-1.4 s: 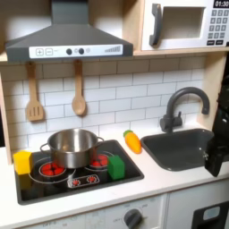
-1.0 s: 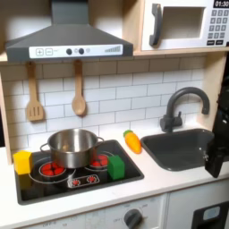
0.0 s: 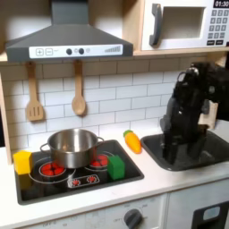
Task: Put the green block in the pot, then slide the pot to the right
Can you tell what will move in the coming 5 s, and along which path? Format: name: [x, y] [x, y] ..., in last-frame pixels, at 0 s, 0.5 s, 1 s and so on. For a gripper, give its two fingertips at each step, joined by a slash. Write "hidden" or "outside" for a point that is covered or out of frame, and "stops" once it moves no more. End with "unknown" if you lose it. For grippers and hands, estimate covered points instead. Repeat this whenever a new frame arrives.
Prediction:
gripper: [171, 162]/[190, 157] [151, 156]/[169, 151] [130, 152]/[148, 147] [116, 150]/[135, 146] [112, 153]/[130, 149] [111, 156]/[129, 152] [108, 159]/[126, 155] [107, 163]/[125, 159] [105, 166]/[123, 162] [107, 169]/[125, 165] [107, 173]/[125, 169]

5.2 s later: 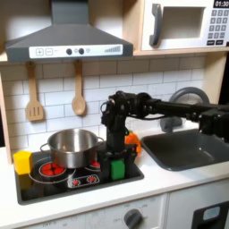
green block: [116, 167] [117, 168] [117, 168] [118, 166] [119, 158] [115, 146] [106, 133] [97, 126] [88, 124] [82, 123] [79, 125]
gripper: [106, 175]/[124, 171] [106, 176]/[124, 173] [112, 176]/[121, 174] [112, 175]/[122, 173] [113, 166]/[123, 164] [108, 153]/[118, 151] [99, 138]/[108, 136] [89, 131]/[98, 130] [79, 127]/[88, 126] [73, 127]/[82, 126] [69, 129]/[78, 128]

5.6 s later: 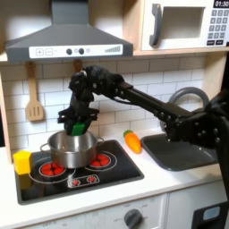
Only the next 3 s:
green block: [77, 127] [75, 136] [72, 144] [73, 150] [82, 151] [91, 152] [101, 153]
silver pot: [73, 148] [73, 148] [73, 148] [75, 148] [84, 149] [94, 150] [103, 151]
gripper: [68, 131]/[77, 130] [65, 132]/[83, 131] [65, 135]/[83, 134] [69, 146]/[87, 144] [82, 148]/[99, 146] [93, 147]/[111, 146] [101, 149]/[119, 147]

